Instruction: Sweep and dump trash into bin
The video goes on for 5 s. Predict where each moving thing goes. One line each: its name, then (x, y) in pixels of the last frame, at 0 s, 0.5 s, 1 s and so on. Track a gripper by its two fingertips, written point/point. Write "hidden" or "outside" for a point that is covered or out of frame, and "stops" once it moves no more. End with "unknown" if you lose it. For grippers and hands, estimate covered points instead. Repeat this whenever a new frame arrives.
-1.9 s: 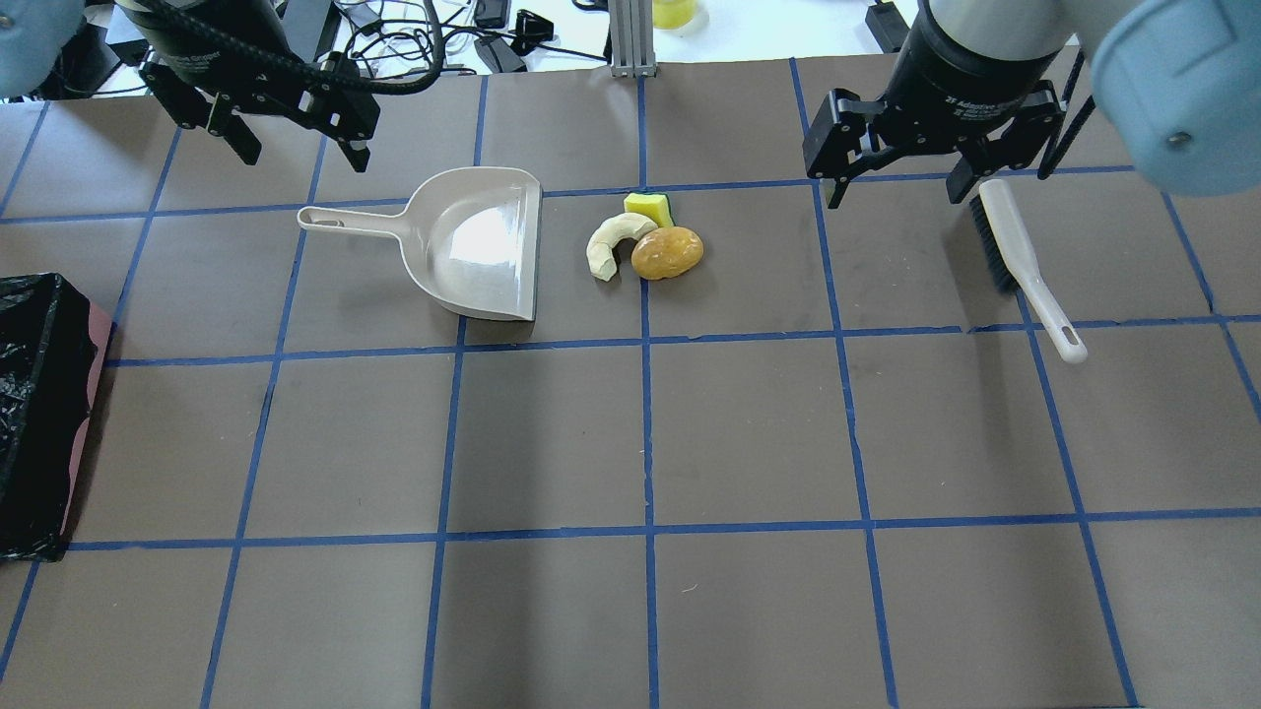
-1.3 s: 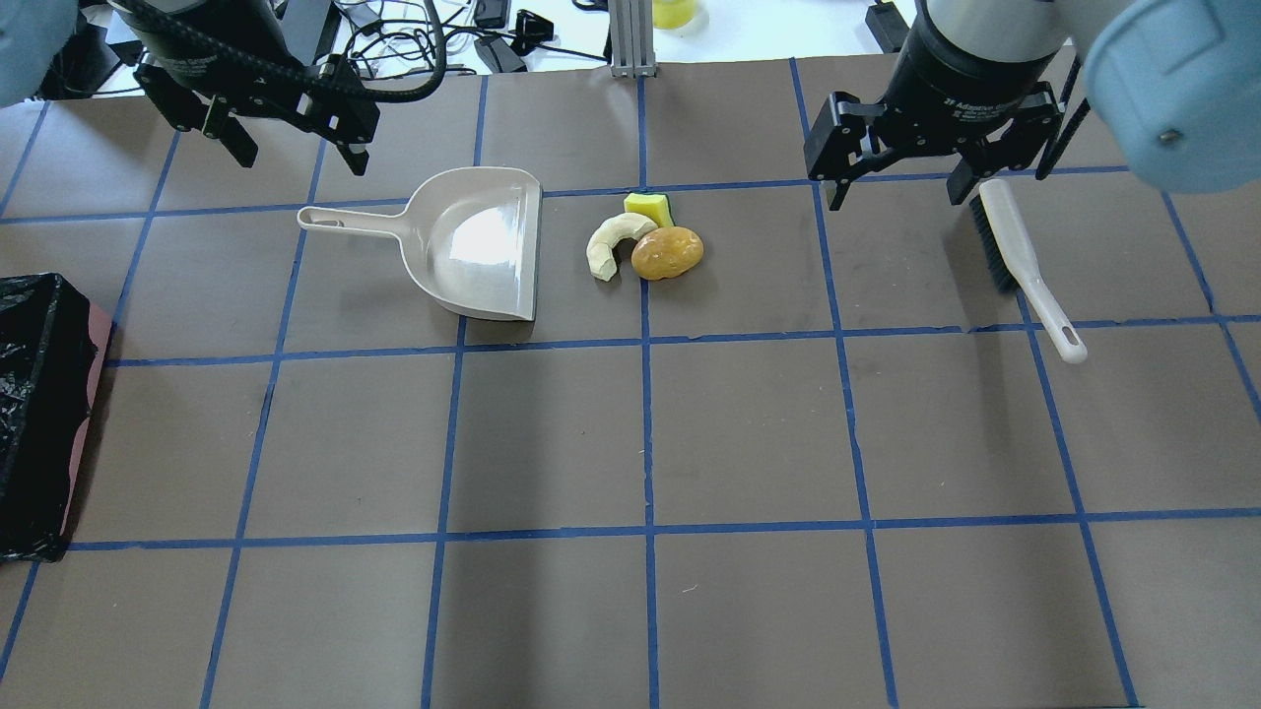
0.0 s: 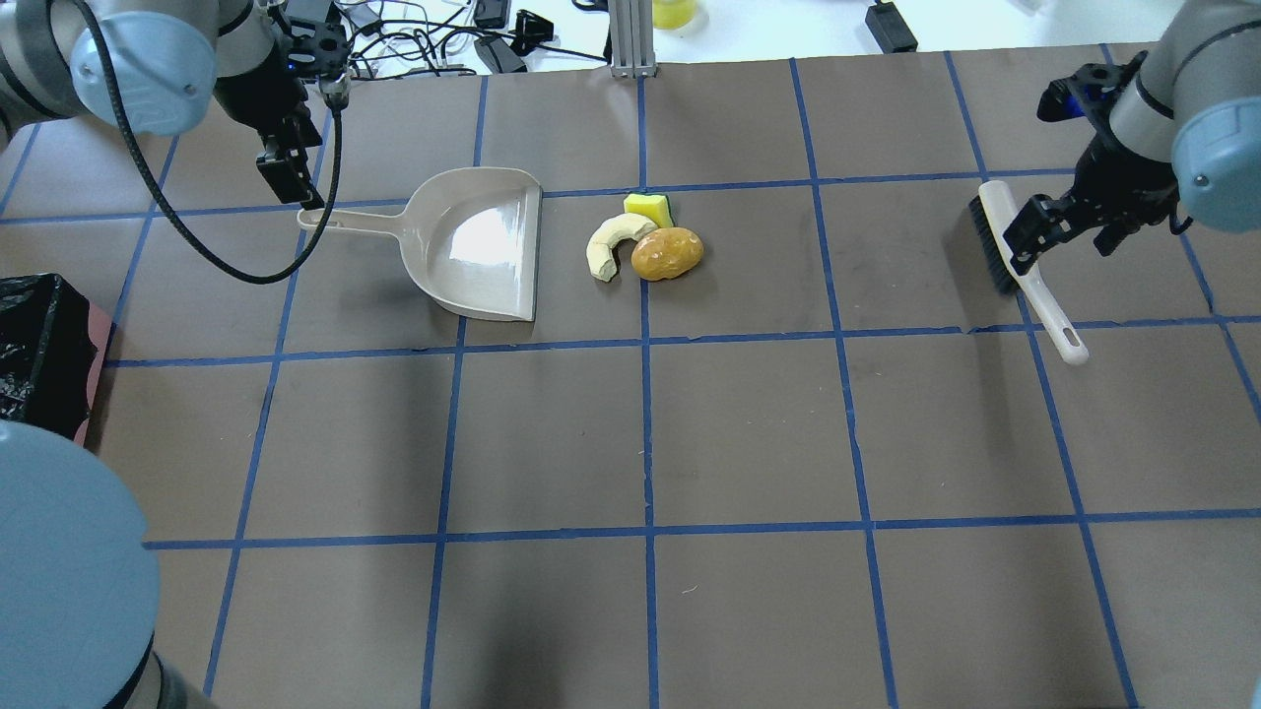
robot's left gripper: (326, 153)/(321, 210) (348, 178)/(333, 232) (346, 198)/(332, 249) (349, 208)/(336, 255) (353, 219)/(345, 248) (355, 221)/(349, 244) stops
robot's right gripper: (1030, 280)/(1105, 264) (1032, 317)/(1102, 305) (1035, 338)/(1101, 327) (1033, 345)/(1094, 336) (1044, 354)/(1069, 351) (1053, 351)/(1061, 349) (1047, 351)/(1058, 349) (1032, 352)/(1072, 347) (1036, 350)/(1068, 346) (1033, 347)/(1060, 344) (1034, 345)/(1054, 342)

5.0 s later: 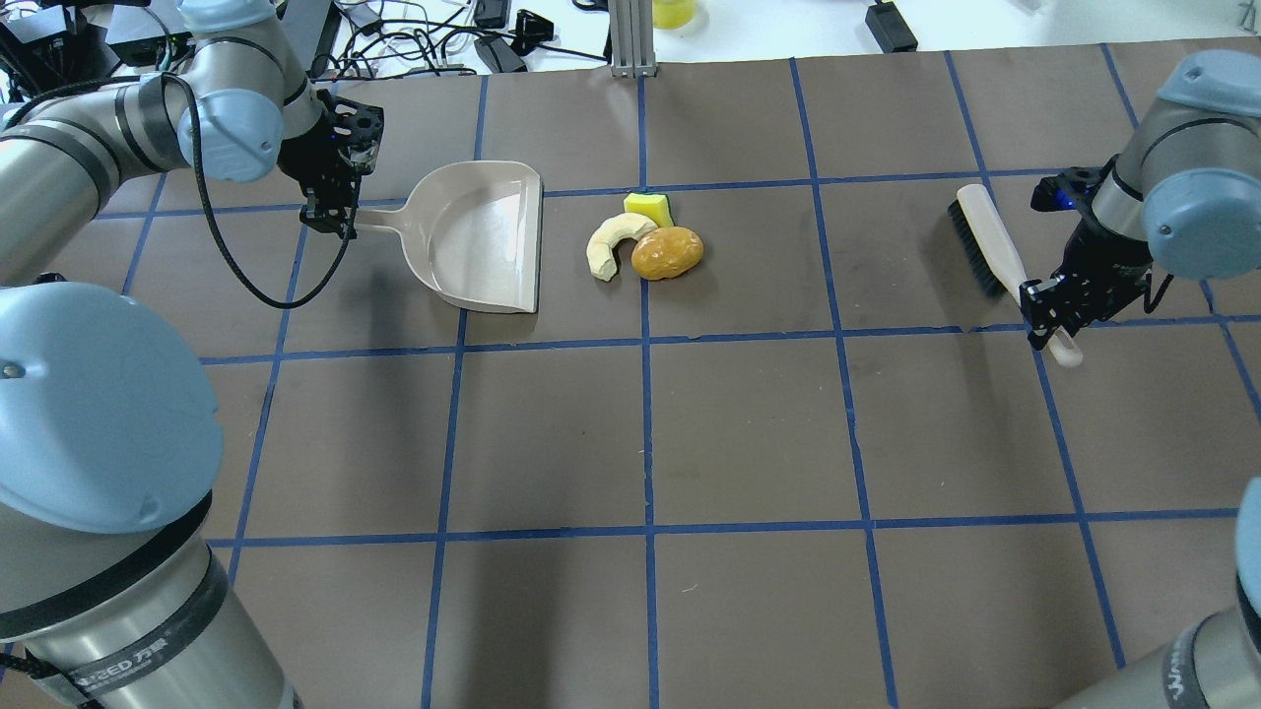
white brush with black bristles: (1003, 266) (933, 261) (840, 255) (747, 249) (710, 257) (676, 266) (620, 270) (578, 270) (536, 269) (499, 265) (519, 252)
pale curved food piece: (617, 242) (617, 242) (617, 242) (617, 242) (613, 242) (609, 242) (575, 242) (537, 242) (506, 243) (475, 239) (475, 236)
orange-brown potato: (668, 252) (668, 252) (668, 252) (668, 252) (654, 254) (638, 256) (586, 261) (544, 264) (508, 265) (478, 262) (481, 266)
robot's right gripper: (1033, 344)/(1054, 342) (969, 322)/(991, 320) (843, 311)/(865, 309) (743, 315)/(764, 315) (695, 332)/(716, 334) (654, 348)/(674, 351) (612, 348)/(632, 352) (568, 347)/(589, 351) (519, 350)/(540, 354) (478, 338)/(500, 343) (512, 327)/(533, 330)

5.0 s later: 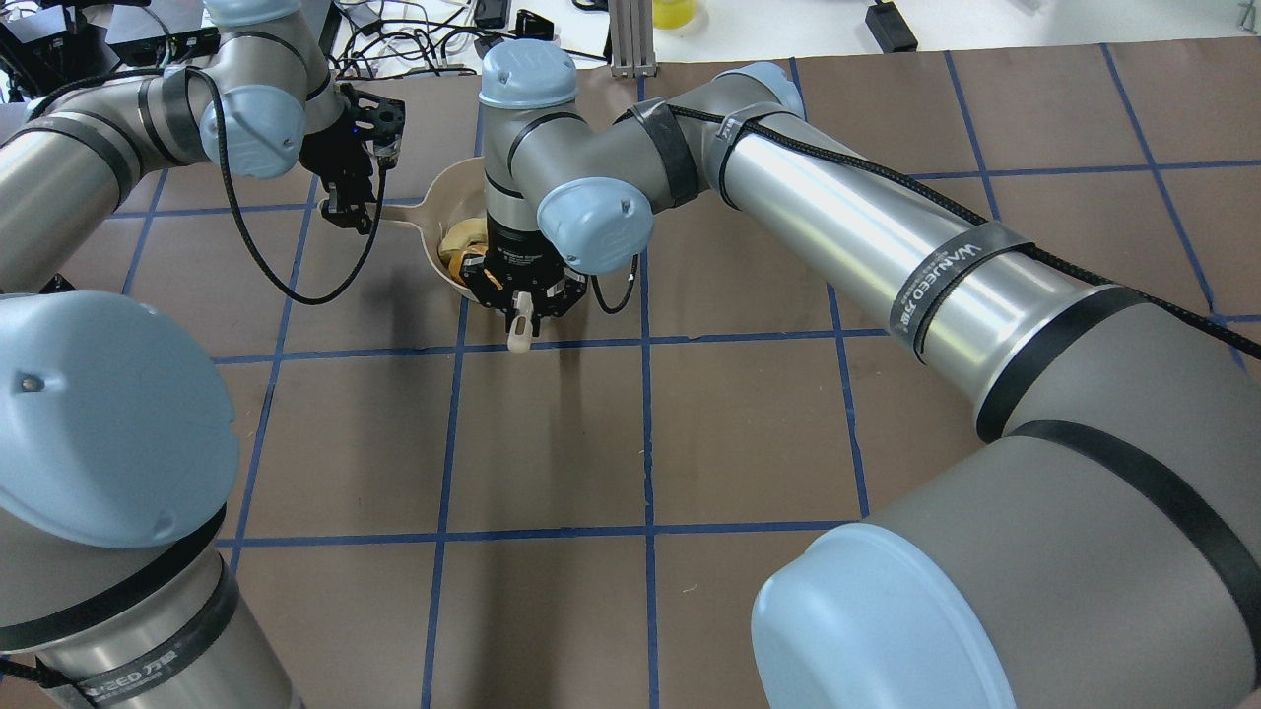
beige dustpan: (469, 228) (471, 227) (469, 213) (418, 209) (319, 214) (192, 242) (83, 270) (40, 312) (6, 355) (0, 360) hidden
white brush with black bristles: (520, 252) (625, 208) (759, 170) (861, 179) (985, 208) (1009, 224) (1011, 244) (1011, 251) (1011, 258) stops
yellow sponge: hidden (520, 193) (516, 180) (462, 179) (359, 188) (234, 214) (129, 239) hidden hidden hidden hidden
pale curved food piece: (475, 236) (478, 236) (477, 223) (426, 221) (327, 227) (196, 252) (86, 278) hidden hidden hidden hidden
orange-brown potato: (481, 266) (483, 268) (481, 255) (426, 255) (320, 264) (179, 297) (56, 329) hidden hidden hidden hidden
robot's left gripper: (373, 216)/(370, 235) (373, 214)/(370, 233) (367, 204)/(364, 223) (312, 195)/(309, 215) (221, 202)/(214, 223) (87, 224)/(74, 247) outside outside outside outside outside
robot's right gripper: (513, 326)/(534, 330) (610, 282)/(632, 285) (790, 242)/(813, 243) (955, 276)/(977, 278) (1016, 287)/(1038, 288) (1025, 299)/(1047, 299) (1028, 320)/(1049, 320) (1035, 329)/(1057, 329) (1027, 327)/(1066, 328) (1028, 300)/(1096, 302) (1031, 233)/(1120, 236)

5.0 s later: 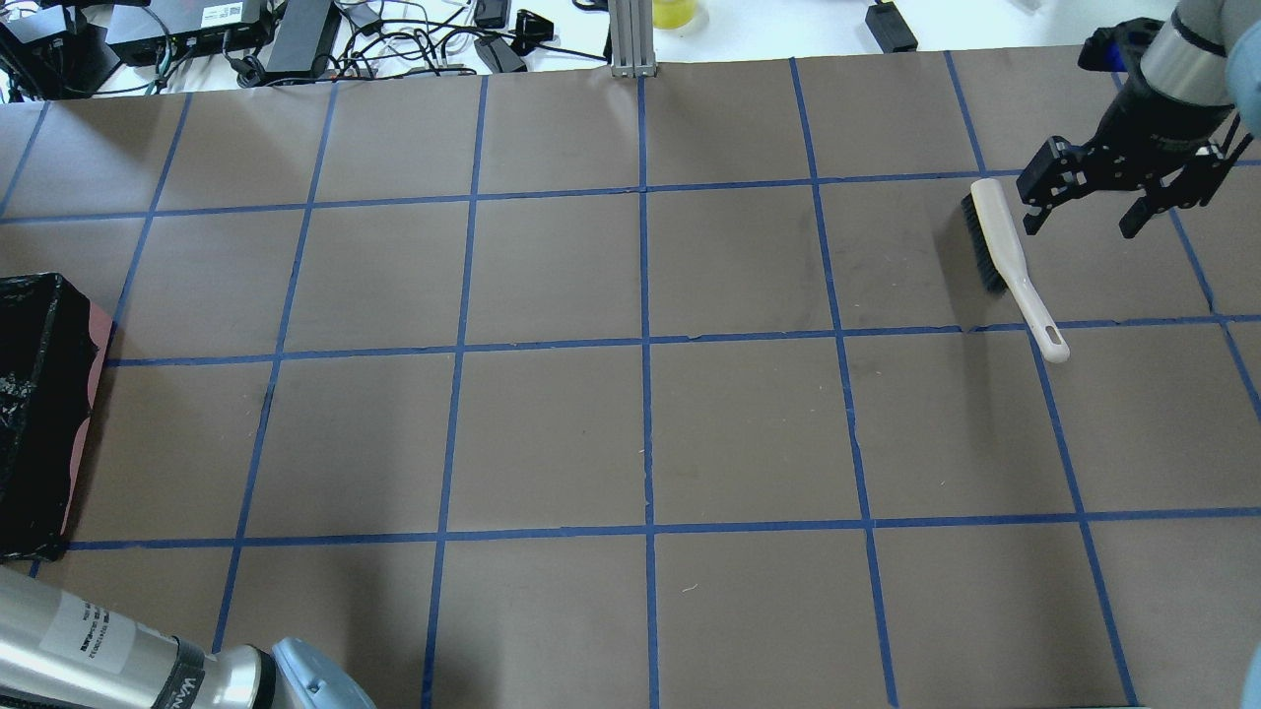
robot's left gripper: outside outside outside outside outside outside outside outside outside outside (161, 127)/(145, 150)
robot's right gripper: (1031, 231)/(1120, 235) (960, 171)/(1065, 176) (866, 160)/(974, 161) (862, 206)/(970, 205) (862, 200)/(971, 198) stops

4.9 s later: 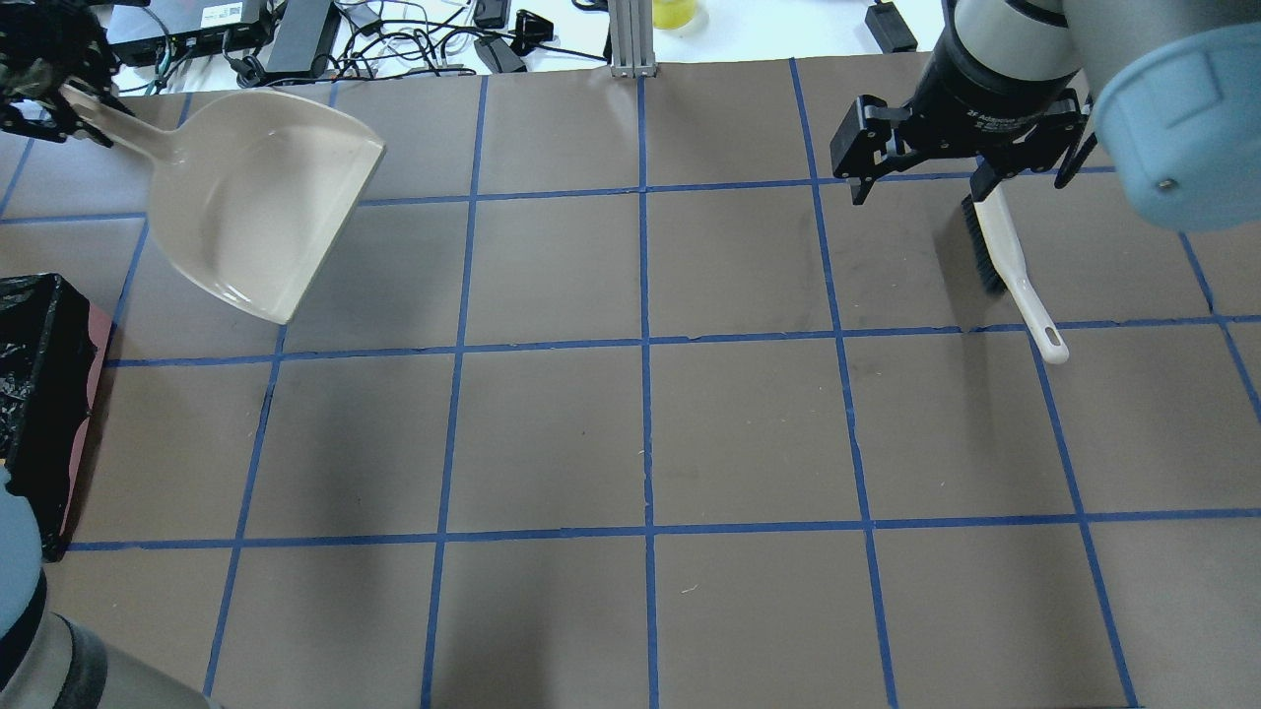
beige dustpan: (236, 193) (341, 193) (418, 196) (435, 207) (439, 222) (440, 231) stops
robot's left gripper: (118, 121)/(100, 145) (256, 158)/(246, 179) (316, 178)/(311, 198) (332, 200)/(329, 218) (338, 216)/(335, 234) (338, 219)/(335, 238) (340, 223)/(335, 242) (344, 200)/(337, 239) (357, 134)/(363, 179) (322, 120)/(350, 167) (283, 180)/(343, 210)

